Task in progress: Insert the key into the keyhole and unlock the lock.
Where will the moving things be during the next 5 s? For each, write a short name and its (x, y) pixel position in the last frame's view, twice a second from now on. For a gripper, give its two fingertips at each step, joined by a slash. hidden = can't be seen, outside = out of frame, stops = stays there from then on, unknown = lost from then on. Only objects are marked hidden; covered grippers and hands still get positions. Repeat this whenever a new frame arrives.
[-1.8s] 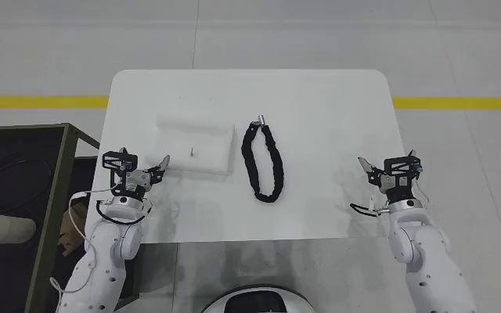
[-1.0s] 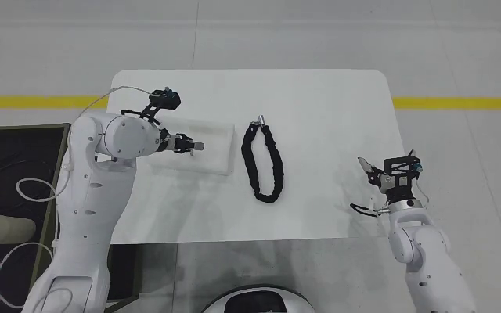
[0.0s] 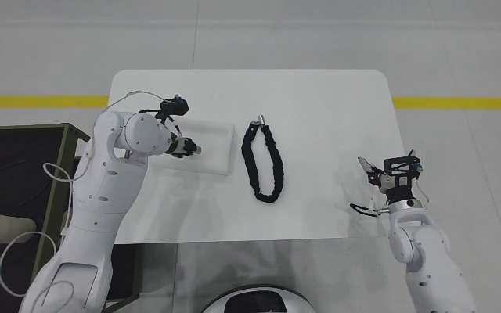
small silver key: (192, 152) (192, 152) (188, 146) (183, 134) (179, 121) stops
robot's left gripper: (182, 148)/(203, 151) (188, 149)/(198, 150) (186, 141)/(187, 141) (178, 114)/(178, 114) (171, 115)/(171, 115) stops
robot's right gripper: (357, 159)/(409, 152) (357, 159)/(409, 152) (357, 159)/(409, 152) (357, 159)/(409, 152) (357, 159)/(409, 152) (310, 150)/(348, 144) (251, 135)/(285, 138) (245, 141)/(276, 144) (226, 135)/(258, 143) (226, 139)/(259, 141) (239, 130)/(258, 132)

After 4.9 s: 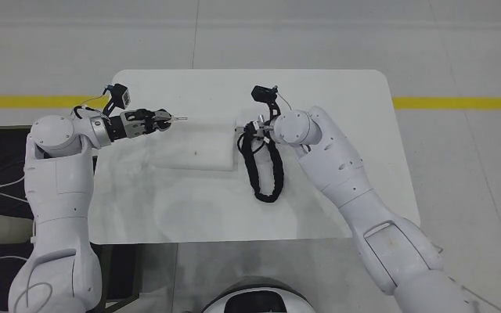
black chain lock: (262, 160) (262, 160) (267, 167) (276, 180) (280, 187) (280, 188) (281, 185) (284, 169) (279, 169) (280, 175) (279, 173)
robot's right gripper: (235, 130)/(259, 133) (237, 136)/(258, 136) (255, 126)/(256, 126) (283, 147)/(283, 148) (291, 160)/(302, 159) (277, 153)/(297, 149) (282, 159)/(292, 156) (291, 138)/(292, 138) (284, 138)/(285, 138) (277, 144)/(278, 144) (292, 136)/(293, 136)

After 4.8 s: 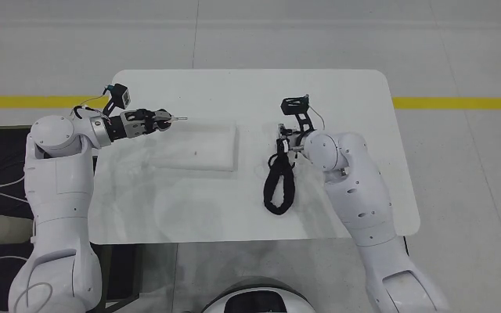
small silver key: (178, 119) (178, 119) (178, 119) (178, 119) (178, 119) (178, 119) (178, 119) (178, 119) (178, 118) (218, 121) (223, 129)
black chain lock: (279, 172) (277, 174) (275, 176) (274, 177) (275, 176) (275, 167) (273, 150) (274, 146) (276, 150) (252, 169) (255, 168)
robot's left gripper: (171, 115)/(171, 115) (171, 115)/(171, 115) (171, 115)/(171, 115) (171, 115)/(171, 115) (171, 115)/(171, 115) (171, 115)/(171, 115) (171, 115)/(171, 115) (171, 115)/(171, 115) (171, 115)/(171, 114) (209, 119)/(209, 118) (214, 134)/(214, 133)
robot's right gripper: (283, 139)/(284, 139) (276, 142)/(278, 142) (267, 146)/(305, 136) (262, 153)/(283, 142) (268, 154)/(277, 149) (284, 134)/(285, 134) (284, 134)/(285, 134) (283, 123)/(282, 124) (277, 131)/(276, 131) (254, 147)/(253, 148) (261, 144)/(261, 144)

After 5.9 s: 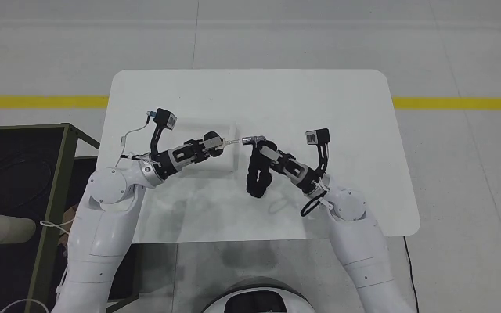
robot's left gripper: (223, 139)/(222, 139) (224, 141)/(224, 141) (224, 144)/(224, 144) (225, 146)/(225, 146) (224, 147)/(224, 146) (218, 148)/(214, 142) (223, 147)/(223, 147) (222, 149)/(222, 149) (223, 151)/(223, 151) (226, 153)/(226, 154) (228, 154)/(228, 155)
robot's right gripper: (259, 149)/(259, 149) (260, 151)/(259, 151) (257, 153)/(257, 153) (252, 156)/(252, 156) (250, 156)/(250, 156) (259, 150)/(258, 150) (257, 152)/(256, 152) (253, 156)/(252, 156) stops

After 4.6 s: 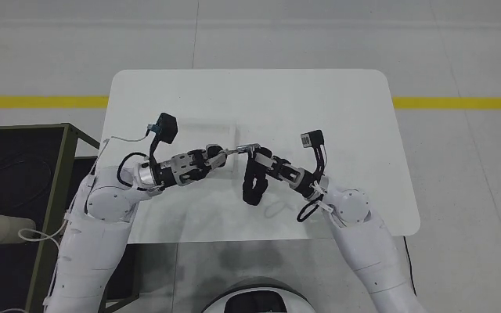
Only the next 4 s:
small silver key: (234, 151) (235, 151) (237, 154) (236, 155) hidden hidden hidden hidden (298, 123)
black chain lock: (255, 173) (256, 173) (257, 173) (256, 174) (271, 170) (284, 167) (287, 165) (290, 163) (292, 161)
robot's left gripper: (227, 154)/(227, 155) (227, 152)/(228, 153) (234, 156)/(234, 156) (229, 157)/(230, 157) (191, 131)/(218, 162) stops
robot's right gripper: (253, 156)/(253, 156) (254, 155)/(254, 155) (256, 154)/(256, 154) (257, 154)/(257, 154) (286, 148)/(286, 147) (300, 140)/(301, 139) (301, 140)/(318, 129) (293, 140)/(341, 119) (293, 140)/(341, 119)

